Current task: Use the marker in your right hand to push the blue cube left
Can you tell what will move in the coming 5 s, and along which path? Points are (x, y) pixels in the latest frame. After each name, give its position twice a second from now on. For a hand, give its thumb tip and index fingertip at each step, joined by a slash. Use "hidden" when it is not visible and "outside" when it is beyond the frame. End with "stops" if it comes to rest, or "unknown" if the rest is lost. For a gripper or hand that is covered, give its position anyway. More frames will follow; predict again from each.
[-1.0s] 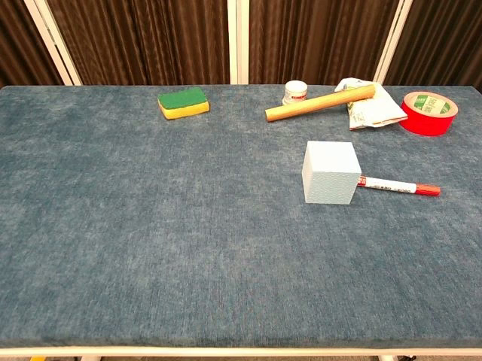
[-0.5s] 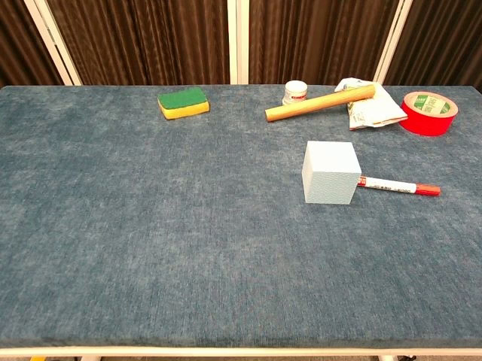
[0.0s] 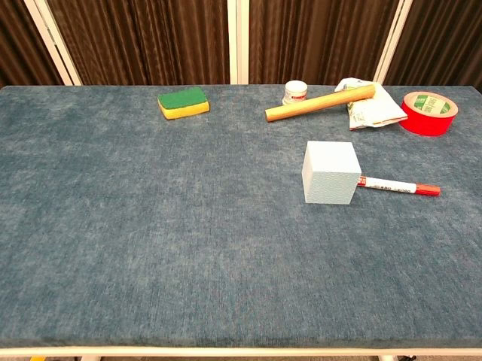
light blue cube: (331, 172) (331, 172) (331, 172) (331, 172) (331, 172) (331, 172) (331, 172) (310, 173) (259, 176) (260, 178) (200, 179)
red and white marker: (396, 186) (396, 186) (396, 186) (396, 186) (396, 186) (403, 184) (408, 174) (378, 180) (331, 181) (330, 181) (272, 178)
right robot hand: outside (422, 190)/(401, 162) (411, 195)/(396, 174) (404, 196)/(394, 180) (401, 196)/(392, 180) (407, 194)/(399, 180) (413, 183)/(402, 170) (387, 189)/(374, 176) (341, 190)/(328, 177) (341, 190)/(328, 177) (283, 186)/(271, 174)

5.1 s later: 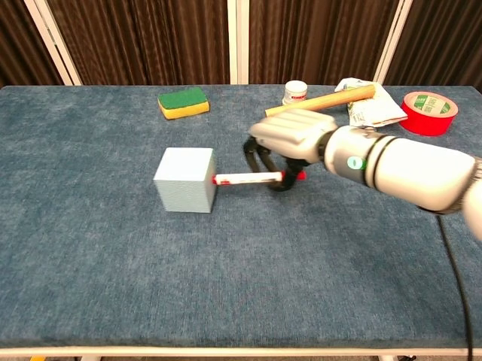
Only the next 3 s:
light blue cube: (186, 179) (173, 182) (164, 182) (138, 183) stops
red and white marker: (259, 178) (270, 177) (239, 182) (234, 180) (326, 172) (358, 184) (364, 187)
right robot hand: (270, 186)/(258, 173) (281, 184)/(269, 172) (251, 189)/(238, 177) (245, 187)/(232, 174) (341, 178)/(324, 163) (386, 174)/(361, 156) outside

